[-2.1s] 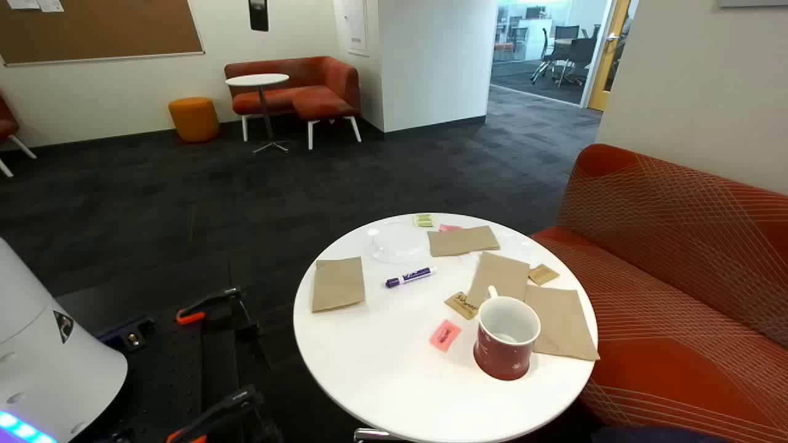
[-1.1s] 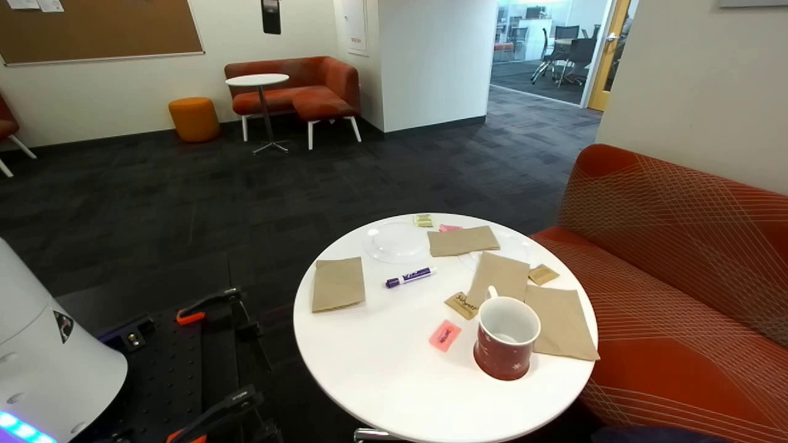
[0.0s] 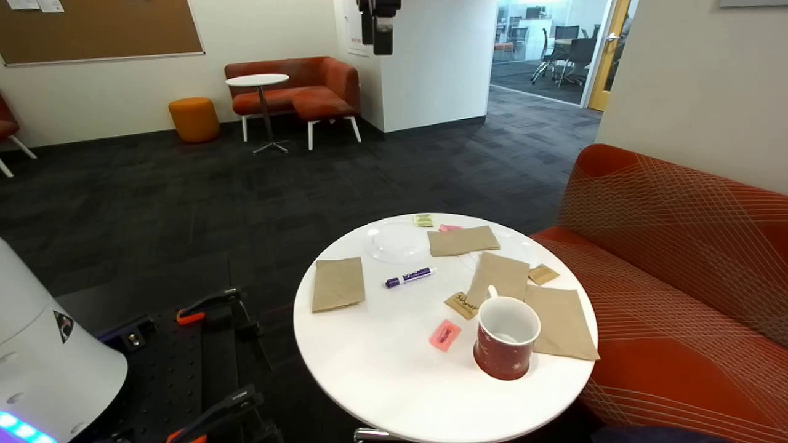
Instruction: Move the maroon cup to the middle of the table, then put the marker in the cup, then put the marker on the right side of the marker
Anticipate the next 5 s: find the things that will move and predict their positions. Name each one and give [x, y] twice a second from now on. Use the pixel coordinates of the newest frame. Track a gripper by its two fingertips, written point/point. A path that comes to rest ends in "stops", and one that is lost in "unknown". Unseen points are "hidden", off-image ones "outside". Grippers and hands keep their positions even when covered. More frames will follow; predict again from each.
gripper: [385, 54]/[372, 44] [437, 79]/[425, 61] [459, 132]/[461, 103] [471, 184]/[490, 148] [490, 217]/[517, 183] [496, 221]/[521, 192] [496, 228]/[522, 198] [496, 251]/[523, 222] [502, 272]/[531, 244] [508, 298]/[538, 268] [512, 319]/[543, 288]

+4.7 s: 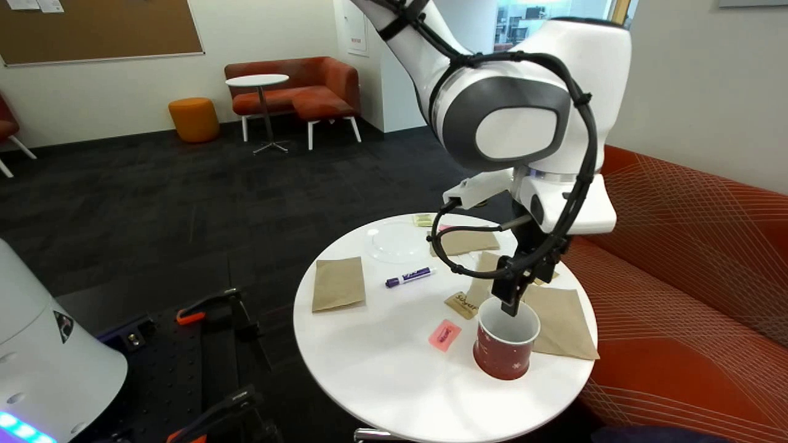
maroon mug: [506, 337] [506, 337] [506, 337] [506, 337] [506, 337] [506, 337] [510, 339] [490, 335] [467, 329] [445, 311] [424, 289]
gripper: [512, 312]/[543, 281] [515, 315]/[545, 285] [519, 311]/[545, 281] [515, 323]/[541, 293] [513, 330]/[538, 301] [520, 326]/[530, 313] [522, 323]/[525, 320] [509, 327]/[512, 324] [481, 318]/[484, 315] [450, 294]/[451, 292] [432, 275]/[433, 273]

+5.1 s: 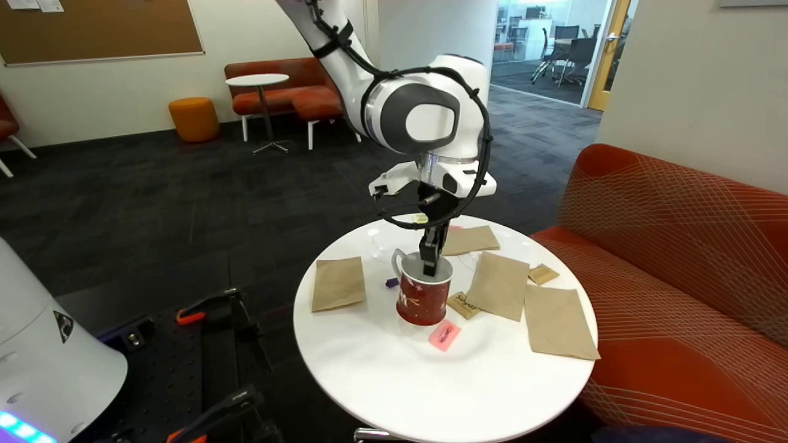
gripper: [431, 274]/[432, 271] [427, 273]/[428, 270] [426, 278]/[426, 275] [430, 278]/[430, 274] [434, 276]/[436, 259] [427, 263]/[430, 240] [425, 231]/[422, 210] [423, 204]/[415, 185] [406, 192]/[397, 174] [390, 194]/[382, 177] [393, 211]/[384, 194]

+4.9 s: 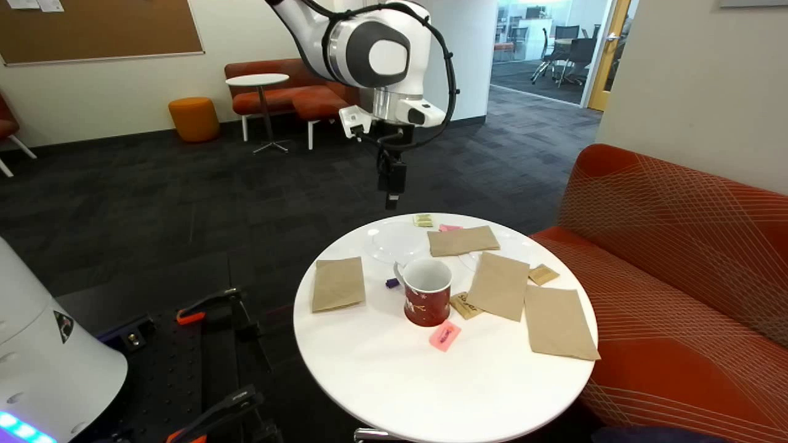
gripper: [392, 209]/[383, 191] [397, 228]/[388, 210] [407, 245]/[393, 230] [408, 247]/[395, 231] [408, 252]/[395, 236] [416, 260]/[400, 244] [423, 265]/[405, 249] [429, 269]/[410, 253] [433, 272]/[416, 259] [430, 268]/[424, 264] [431, 266]/[427, 263]

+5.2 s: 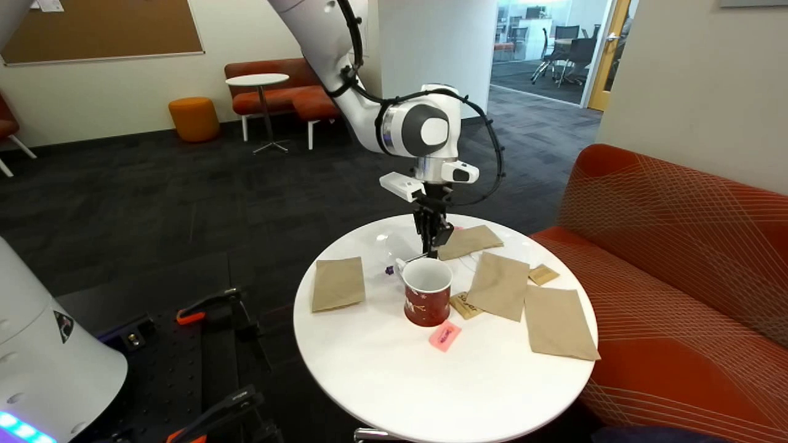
purple and white marker: [411, 262] [412, 230] [403, 199] [396, 189] [400, 185] [419, 182] [432, 185] stops
gripper: [432, 259]/[428, 255] [436, 226]/[431, 223] [429, 194]/[425, 191] [422, 179]/[418, 176] [427, 177]/[424, 174] [443, 170]/[441, 168] [459, 170]/[459, 168] [458, 171]/[461, 170] [447, 169]/[453, 169] stops

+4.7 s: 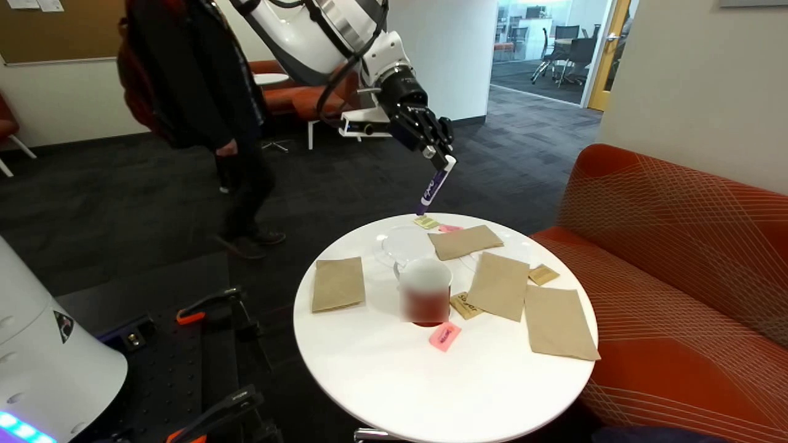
purple and white marker: [436, 186] [432, 188] [428, 197] [432, 214] [433, 232] [433, 250] [432, 268] [432, 278] [431, 287] stops
gripper: [444, 168]/[452, 167] [439, 170]/[448, 169] [430, 179]/[440, 177] [435, 198]/[444, 196] [440, 218]/[450, 216] [443, 234]/[452, 232] [439, 250]/[454, 247] [430, 237]/[466, 230] [431, 235]/[468, 228] [427, 201]/[461, 195] [425, 178]/[447, 168]

